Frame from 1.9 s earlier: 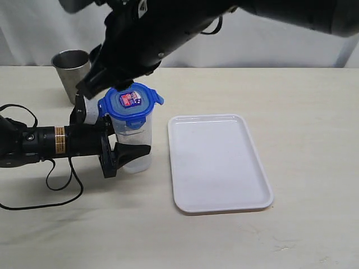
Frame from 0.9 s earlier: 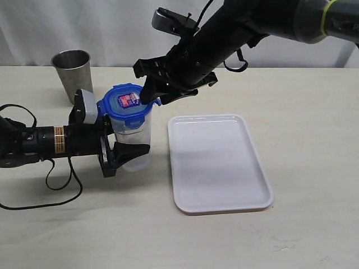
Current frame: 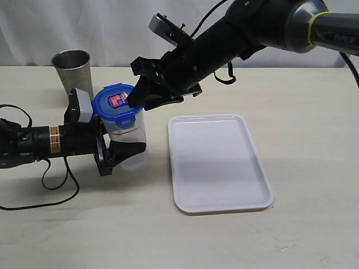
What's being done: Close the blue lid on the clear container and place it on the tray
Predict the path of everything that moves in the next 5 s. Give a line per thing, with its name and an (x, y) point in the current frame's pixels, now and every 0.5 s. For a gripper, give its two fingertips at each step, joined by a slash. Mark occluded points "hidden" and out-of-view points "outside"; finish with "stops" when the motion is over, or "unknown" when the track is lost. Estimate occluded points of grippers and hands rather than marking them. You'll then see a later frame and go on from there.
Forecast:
clear plastic container: (125, 135) (128, 126) (128, 127) (128, 131) (129, 135) (130, 132) (132, 129) stops
blue snap-lock lid: (119, 104) (126, 116) (130, 123) (130, 130) (131, 135) (134, 129) (137, 121) (139, 113) (138, 110) (137, 107) (139, 104)
robot's left gripper: (137, 122)/(148, 147) (141, 118)/(148, 152) (142, 119)/(147, 154) (142, 119)/(147, 155) (144, 121)/(147, 157) (145, 123)/(148, 160) (144, 124)/(146, 167) (140, 117)/(149, 148) stops
robot's right gripper: (123, 111)/(138, 114) (140, 120)/(156, 111) (128, 105)/(133, 77) (124, 129)/(123, 100) (127, 139)/(126, 115) (129, 142)/(128, 124) (139, 159)/(138, 143) (150, 98)/(155, 83) (114, 80)/(128, 70) (119, 100)/(133, 92) (152, 98)/(165, 91)

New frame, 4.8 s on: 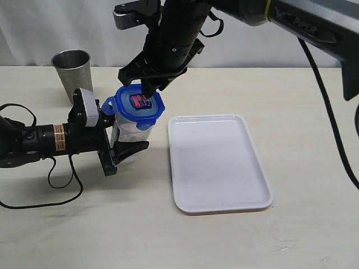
clear plastic container: (132, 128) (134, 125) (136, 122) (136, 122) (136, 123) (132, 121) (131, 118) (131, 115) (135, 111) (151, 98) (163, 86)
blue snap-lock lid: (136, 105) (142, 104) (147, 103) (147, 103) (149, 103) (147, 102) (143, 97) (139, 92) (142, 89) (173, 91) (196, 99)
robot's left gripper: (139, 116)/(149, 145) (138, 118)/(148, 146) (139, 115)/(149, 144) (139, 115)/(149, 143) (138, 117)/(149, 144) (135, 115)/(147, 142) (134, 114)/(146, 140) (137, 114)/(148, 141) (139, 99)/(150, 130) (154, 88)/(159, 123) (159, 64)/(146, 98)
robot's right gripper: (143, 95)/(156, 89) (154, 99)/(167, 92) (121, 71)/(138, 67) (118, 92)/(138, 82) (120, 106)/(139, 96) (118, 110)/(132, 99) (115, 107)/(126, 94) (94, 66)/(106, 56) outside outside outside

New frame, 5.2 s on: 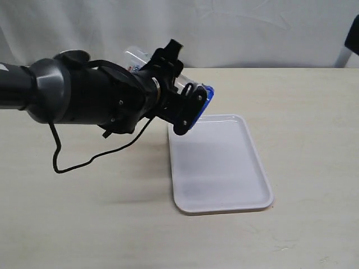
clear plastic container: (165, 83) (177, 107) (208, 109) (245, 106) (257, 92) (240, 103) (237, 123) (234, 136) (230, 138) (227, 140) (226, 140)
blue snap-lock lid: (200, 105) (205, 135) (235, 124) (272, 103) (273, 67) (247, 64) (244, 89) (241, 103) (237, 106) (232, 108) (232, 109)
robot's left gripper: (173, 66)/(155, 98) (194, 100)/(168, 122) (206, 108)/(183, 134) (242, 106)/(238, 145) (256, 51)/(273, 85) (245, 86)/(263, 112) (240, 109)/(256, 134) (237, 123)/(252, 148) (234, 121)/(254, 152) (224, 124)/(240, 158) (221, 125)/(230, 160)

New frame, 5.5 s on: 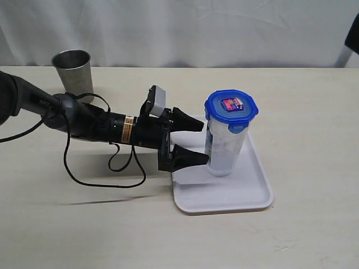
robot's left gripper: (205, 128)/(211, 160) (197, 131)/(197, 143) (169, 91)/(170, 92) outside outside outside outside outside outside outside outside
robot's right gripper: (351, 26)/(355, 22) (351, 26)/(355, 22) (357, 12)/outside outside outside outside outside outside outside outside outside

